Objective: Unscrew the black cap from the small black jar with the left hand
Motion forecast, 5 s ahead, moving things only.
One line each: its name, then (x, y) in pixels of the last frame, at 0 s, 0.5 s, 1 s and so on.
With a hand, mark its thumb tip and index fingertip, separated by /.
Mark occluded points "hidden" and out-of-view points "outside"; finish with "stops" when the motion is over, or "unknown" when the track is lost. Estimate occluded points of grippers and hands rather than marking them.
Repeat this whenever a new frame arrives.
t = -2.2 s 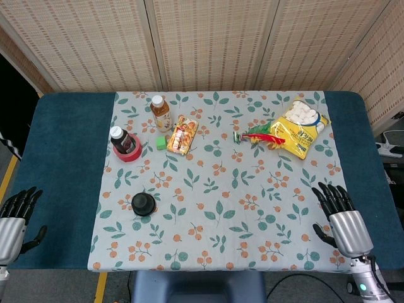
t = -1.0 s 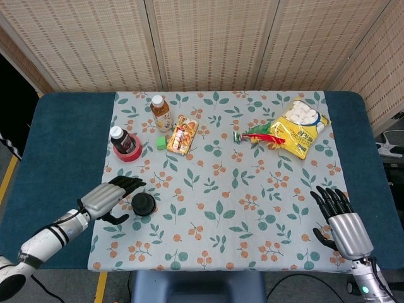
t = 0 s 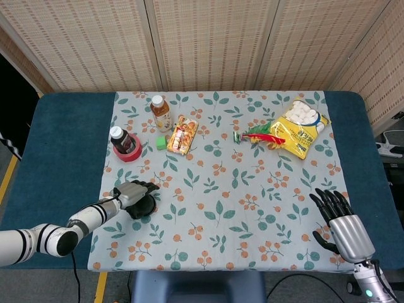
black cup-shaped cap: (143, 204) (143, 204) (143, 204) (143, 206) (141, 207) (141, 206) (139, 194) (134, 167) (150, 191) (156, 193) (138, 171)
black jar base with dice: (145, 205) (145, 205) (145, 205) (144, 207) (143, 208) (143, 208) (141, 195) (136, 168) (153, 193) (159, 196) (141, 173)
left robot hand: (138, 218)/(159, 187) (138, 218)/(158, 190) (137, 218)/(155, 191) (135, 218)/(152, 195) (134, 218)/(150, 197) (132, 218)/(149, 196) (129, 208)/(145, 181) (122, 186)/(137, 153) (140, 207)/(156, 179) (147, 207)/(162, 181) (130, 187)/(143, 158)
right robot hand: (314, 232)/(310, 194) (310, 235)/(305, 198) (308, 238)/(302, 201) (308, 239)/(301, 201) (308, 239)/(302, 201) (308, 240)/(301, 202) (307, 240)/(301, 202) (306, 241)/(300, 203) (305, 242)/(298, 204) (304, 244)/(297, 206) (303, 245)/(295, 207)

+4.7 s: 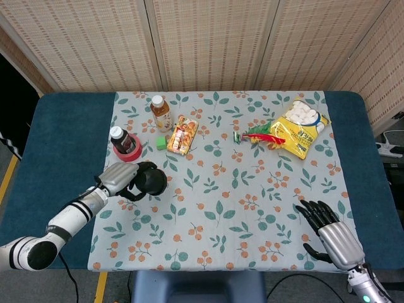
black cup-shaped cap: (151, 181) (129, 165) (131, 174) (137, 188) (134, 191) (136, 194) (136, 194) (138, 194) stops
black jar base with dice: (155, 182) (132, 166) (134, 175) (141, 190) (137, 192) (137, 195) (138, 195) (140, 195) stops
left robot hand: (143, 195)/(157, 167) (121, 182)/(134, 152) (122, 190)/(135, 161) (129, 201)/(143, 175) (126, 204)/(139, 178) (126, 206)/(140, 182) (127, 207)/(144, 179) (129, 207)/(147, 177) (132, 206)/(151, 176) (133, 206)/(152, 175) (131, 205)/(146, 178)

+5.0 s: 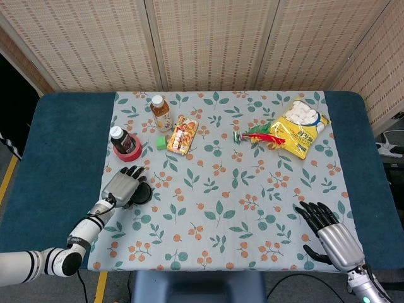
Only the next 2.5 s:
black cup-shaped cap: (140, 193) (142, 192) (123, 181) (111, 185) stops
left robot hand: (131, 205)/(146, 178) (133, 203)/(146, 177) (114, 191)/(125, 166) (103, 197)/(116, 169) (101, 197)/(117, 161) (81, 215)/(82, 178)

